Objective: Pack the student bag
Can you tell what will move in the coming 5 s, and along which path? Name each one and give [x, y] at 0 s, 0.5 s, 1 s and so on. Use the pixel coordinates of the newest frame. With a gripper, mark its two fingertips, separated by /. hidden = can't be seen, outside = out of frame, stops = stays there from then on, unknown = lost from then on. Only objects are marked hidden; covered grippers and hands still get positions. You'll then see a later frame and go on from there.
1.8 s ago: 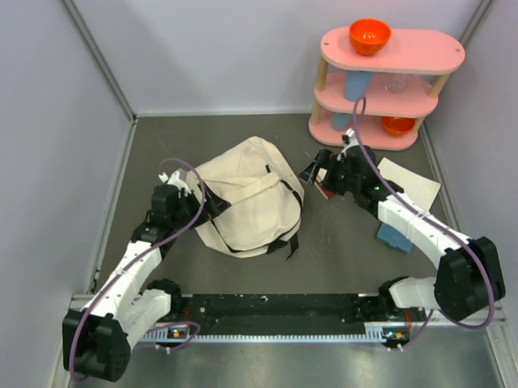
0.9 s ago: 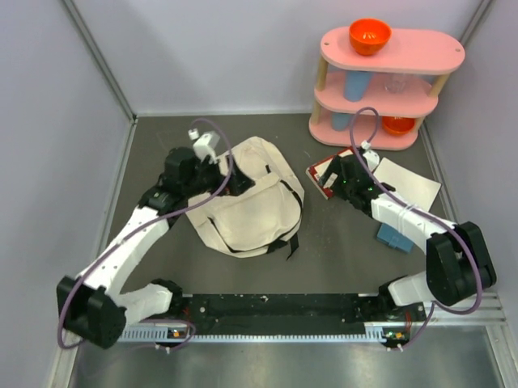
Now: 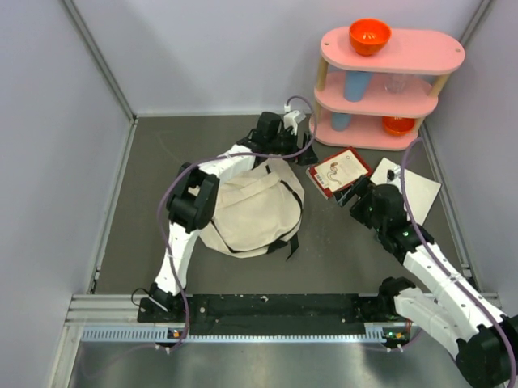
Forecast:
red and cream book: [339, 172] [340, 172] [340, 173] [342, 174] [343, 176] [343, 176] [341, 177] [341, 177] [338, 177] [330, 182] [325, 185]
robot's left gripper: [305, 157]/[319, 161] [312, 166]/[326, 168] [310, 165]/[324, 167] [313, 177]/[317, 177] [317, 180]/[317, 180] [313, 181]/[318, 181] [315, 169]/[323, 169] [318, 167]/[325, 167] [319, 175]/[326, 175] [310, 190]/[316, 189] [306, 193]/[315, 192]
robot's right gripper: [336, 193]/[354, 207] [333, 198]/[352, 213] [328, 203]/[346, 218] [326, 204]/[344, 219] [326, 204]/[344, 219] [331, 185]/[351, 199] [338, 172]/[360, 184] [338, 176]/[360, 187] [333, 180]/[353, 190] [331, 183]/[346, 191] [326, 186]/[342, 195]

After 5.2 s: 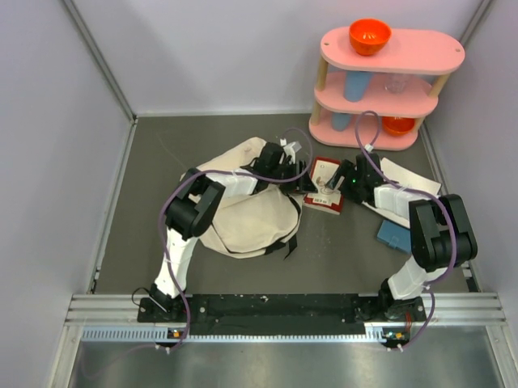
red and cream book: [325, 185] [325, 185] [325, 186] [325, 192] [326, 193] [330, 186] [323, 182] [321, 184] [314, 189] [306, 196] [292, 195]
robot's left gripper: [306, 192]/[317, 191] [304, 185]/[319, 184] [307, 184]/[318, 183] [309, 187]/[315, 186] [316, 186]/[316, 186] [320, 176]/[320, 176] [308, 174]/[308, 174] [303, 176]/[303, 176] [290, 177]/[298, 180] [290, 173]/[297, 179] [296, 180]/[296, 181]
robot's right gripper: [326, 186]/[342, 195] [324, 186]/[341, 196] [324, 187]/[340, 197] [325, 196]/[340, 205] [325, 199]/[339, 209] [328, 189]/[345, 200] [329, 176]/[345, 185] [318, 183]/[324, 188] [316, 188]/[317, 188] [305, 199]/[305, 199] [297, 203]/[297, 202]

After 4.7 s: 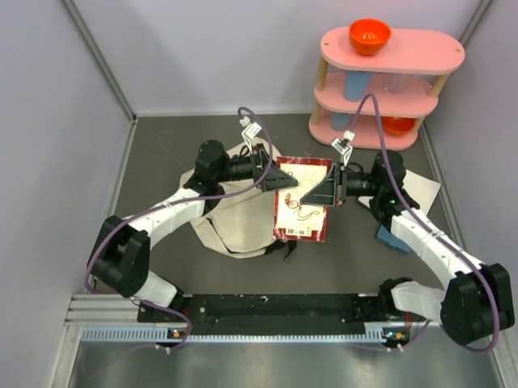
red and cream book: [303, 199] [281, 192] [260, 185] [253, 184] [254, 182] [266, 179] [288, 176] [320, 176] [354, 184] [343, 190] [341, 191]
robot's left gripper: [294, 175]/[297, 181] [294, 179]/[294, 180] [238, 166]/[239, 166] [235, 170]/[236, 170] [238, 171]/[238, 171] [238, 171]/[238, 170] [238, 175]/[242, 170] [249, 191]/[272, 197] [262, 222]/[281, 240] [265, 234]/[275, 243] [269, 235]/[269, 235]
robot's right gripper: [299, 200]/[299, 200] [295, 201]/[297, 198] [296, 206]/[306, 212] [277, 200]/[282, 206] [268, 195]/[270, 201] [264, 194]/[265, 199] [264, 196]/[264, 197] [326, 190]/[328, 191] [351, 196]/[353, 198] [341, 200]/[343, 201] [339, 202]/[340, 203]

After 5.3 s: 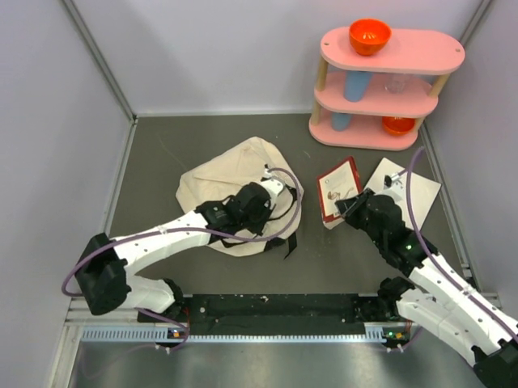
red and cream book: [340, 192] [339, 192] [338, 195] [338, 198] [334, 198] [315, 204] [290, 209] [273, 207] [256, 205] [249, 204] [256, 206]
robot's left gripper: [263, 220]/[263, 220] [259, 211]/[259, 211] [273, 225]/[273, 225] [275, 224]/[275, 224] [269, 212]/[269, 212] [244, 167]/[244, 167] [251, 167]/[251, 167] [252, 173]/[252, 173] [254, 173]/[254, 173] [254, 173]/[254, 173] [254, 179]/[254, 179]
robot's right gripper: [339, 202]/[340, 203] [338, 207]/[339, 208] [337, 209]/[339, 210] [337, 209]/[339, 210] [337, 209]/[338, 210] [321, 212]/[322, 212] [292, 231]/[293, 231] [274, 217]/[275, 218] [252, 202]/[253, 203] [237, 190]/[240, 193] [250, 196]/[265, 204]

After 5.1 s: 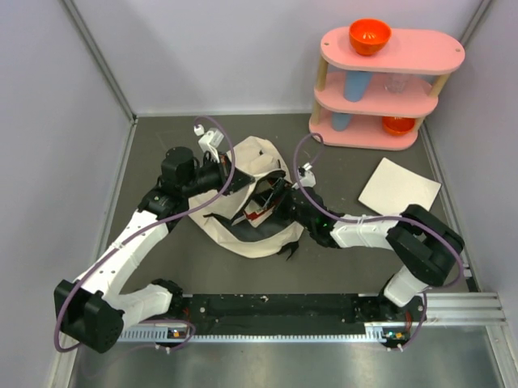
robot's left gripper: [254, 179]/[254, 179] [254, 178]/[254, 178] [254, 178]/[254, 178] [254, 183]/[254, 183] [253, 194]/[253, 194] [263, 217]/[272, 222] [216, 203]/[240, 203] [212, 249]/[231, 238] [228, 244]/[240, 235] [216, 215]/[218, 213] [184, 201]/[205, 194]
robot's right gripper: [253, 197]/[264, 203] [239, 195]/[249, 200] [254, 210]/[257, 211] [252, 199]/[253, 199] [268, 199]/[280, 204] [322, 195]/[339, 204] [307, 170]/[328, 177] [283, 175]/[303, 178] [283, 184]/[290, 187] [284, 215]/[285, 216] [277, 219]/[293, 224]

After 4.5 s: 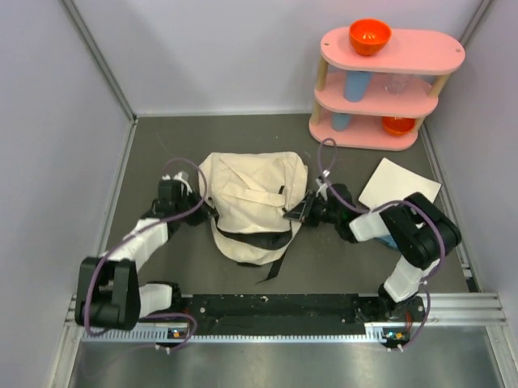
robot's left gripper: [215, 214]/[217, 212] [183, 201]/[204, 194] [205, 190]/[227, 188] [256, 213]/[280, 216] [278, 215]/[296, 216] [278, 217]/[289, 217] [280, 219]/[285, 219] [281, 221]/[281, 221] [278, 222]/[287, 222] [281, 222]/[283, 222] [279, 222]/[279, 222]
robot's right gripper: [283, 216]/[284, 217] [278, 218]/[293, 223] [298, 204]/[316, 213] [305, 194]/[324, 206] [307, 193]/[325, 205] [307, 193]/[325, 205] [306, 194]/[323, 206] [303, 197]/[320, 208] [298, 202]/[315, 213] [298, 201]/[314, 212] [295, 206]/[310, 217]

